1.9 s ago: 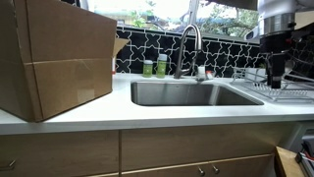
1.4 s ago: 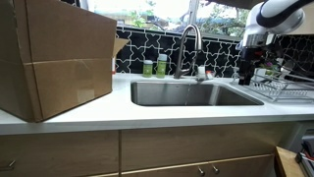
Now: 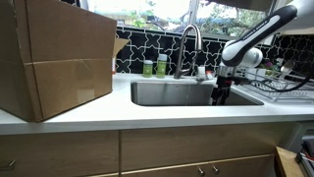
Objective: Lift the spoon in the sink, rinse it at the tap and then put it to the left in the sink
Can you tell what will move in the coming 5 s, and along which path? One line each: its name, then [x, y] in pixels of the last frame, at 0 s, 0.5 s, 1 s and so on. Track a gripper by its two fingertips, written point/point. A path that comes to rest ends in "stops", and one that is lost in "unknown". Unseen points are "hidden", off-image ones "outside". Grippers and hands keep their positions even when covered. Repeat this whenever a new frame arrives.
gripper: [222, 105]/[214, 106] [220, 106]/[212, 108] [212, 112]/[205, 116] [206, 116]/[199, 121] [203, 115]/[196, 119] [200, 116]/[194, 120] [200, 120]/[195, 124] [199, 123]/[196, 125] [198, 124]/[196, 125] stops

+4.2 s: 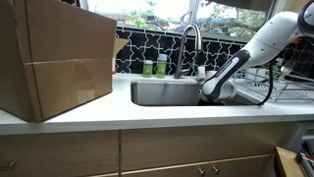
gripper: [197, 124]/[197, 125] [197, 124]/[196, 124] [197, 125]/[197, 125] [199, 122]/[199, 122] [200, 119]/[199, 119] [201, 118]/[199, 119] [206, 118]/[200, 121] [205, 120]/[200, 124] [203, 123]/[199, 127] stops

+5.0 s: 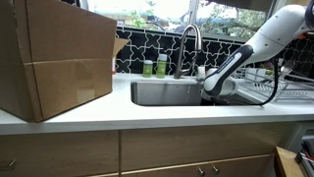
metal spoon: hidden hidden hidden hidden hidden hidden hidden [202, 107] [205, 105] [204, 103] [201, 100]
gripper: [203, 125]/[200, 127] [200, 126]/[197, 128] [199, 128]/[198, 128] [199, 128]/[198, 128] [200, 122]/[200, 122] [203, 118]/[203, 118] [205, 116]/[204, 116] [203, 109]/[202, 110] [207, 106]/[206, 107] [206, 100]/[205, 100] [205, 100]/[205, 100]

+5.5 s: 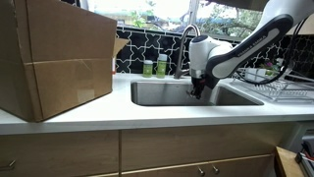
metal spoon: [199, 98] [202, 93] [203, 88] [203, 86] [202, 86] [202, 86] [202, 86] [202, 86] [202, 85] [202, 85] [200, 88]
gripper: [198, 98]/[198, 99] [202, 93]/[201, 93] [204, 87]/[203, 88] [203, 85]/[203, 86] [203, 85]/[203, 86] [203, 85]/[203, 86] [204, 85]/[203, 86] [203, 85]/[203, 86] stops

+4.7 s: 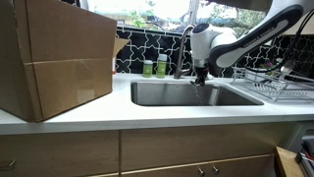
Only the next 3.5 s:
metal spoon: [202, 85] [199, 89] [190, 97] [182, 101] hidden hidden hidden hidden
gripper: [202, 85]/[202, 85] [199, 88]/[199, 89] [189, 97]/[189, 98] [177, 101]/[177, 102] [170, 102]/[170, 103] [172, 96]/[167, 99] [185, 84]/[174, 87] [210, 77]/[197, 78]

